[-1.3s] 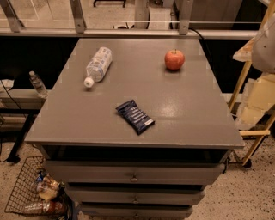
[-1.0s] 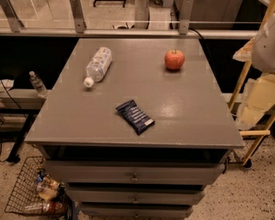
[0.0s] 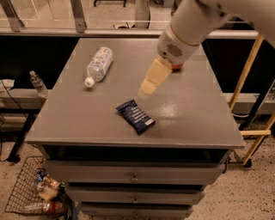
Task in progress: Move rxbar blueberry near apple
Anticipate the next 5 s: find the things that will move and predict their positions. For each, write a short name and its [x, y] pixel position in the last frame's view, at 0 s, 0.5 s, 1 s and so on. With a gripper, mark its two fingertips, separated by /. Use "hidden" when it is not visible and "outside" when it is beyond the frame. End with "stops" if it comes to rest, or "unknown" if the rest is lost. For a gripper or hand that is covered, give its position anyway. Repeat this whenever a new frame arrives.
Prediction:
dark blue rxbar snack bar: [135, 117] [135, 117] [135, 117] [135, 117] [135, 117] [135, 117] [137, 113] [138, 114] [164, 112] [188, 107] [196, 105]
robot gripper: [143, 95]/[175, 46] [140, 110]/[173, 60] [136, 125]/[170, 74] [131, 139]/[165, 87] [126, 140]/[159, 93] [126, 133]/[153, 98] [135, 120]/[143, 109] [136, 121]/[144, 110] [162, 120]/[168, 107] [188, 116]/[192, 102] [196, 115]/[200, 101]

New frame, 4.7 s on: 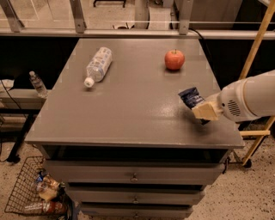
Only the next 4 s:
dark blue rxbar snack bar: [196, 105] [196, 100] [195, 85] [192, 73] [189, 70] [188, 70] [183, 76] [180, 83] [182, 85]
robot gripper: [196, 115]/[200, 101] [195, 109]/[200, 95] [193, 93]/[199, 80] [188, 79]/[196, 68] [185, 75]/[193, 66] [183, 75]/[191, 66] [179, 77]/[191, 63] [173, 79]/[193, 57] [167, 82]/[195, 48]

